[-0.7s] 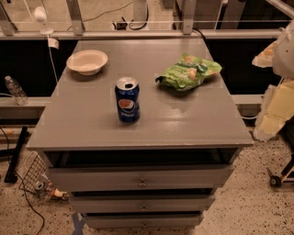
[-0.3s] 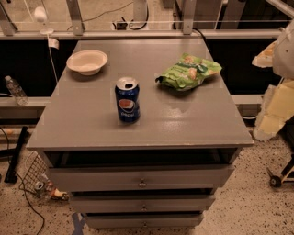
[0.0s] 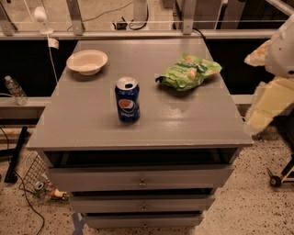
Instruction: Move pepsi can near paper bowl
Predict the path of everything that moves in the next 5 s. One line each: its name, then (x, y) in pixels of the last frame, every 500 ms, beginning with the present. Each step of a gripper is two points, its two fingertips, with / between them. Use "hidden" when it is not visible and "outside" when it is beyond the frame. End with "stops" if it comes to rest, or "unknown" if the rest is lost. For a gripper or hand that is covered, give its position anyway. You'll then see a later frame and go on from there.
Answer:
blue pepsi can: (128, 100) (128, 100) (128, 100) (128, 100) (128, 100) (128, 100) (128, 100) (127, 100) (126, 101) (127, 97) (129, 92)
robot gripper: (249, 131)/(246, 61) (206, 112)/(207, 53) (171, 104)/(171, 54) (169, 107)/(170, 59) (157, 110)/(161, 62) (142, 112)/(149, 66) (131, 113)/(139, 68) (124, 112)/(132, 72) (116, 106)/(124, 81) (116, 98)/(125, 77) (119, 93)/(127, 72)

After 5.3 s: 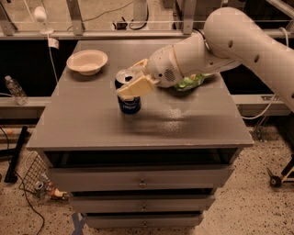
blue pepsi can: (128, 92) (130, 81) (131, 64) (130, 57) (126, 56) (121, 58) (116, 60) (115, 60) (114, 60) (113, 60) (111, 61)
robot gripper: (118, 93)/(126, 72) (119, 80)/(128, 62) (121, 61)/(130, 45) (118, 52)/(127, 38) (114, 50)/(123, 38) (109, 53)/(118, 41) (105, 55)/(113, 45) (104, 55)/(113, 45) (103, 56)/(112, 45) (100, 58)/(109, 45) (94, 65)/(105, 45)

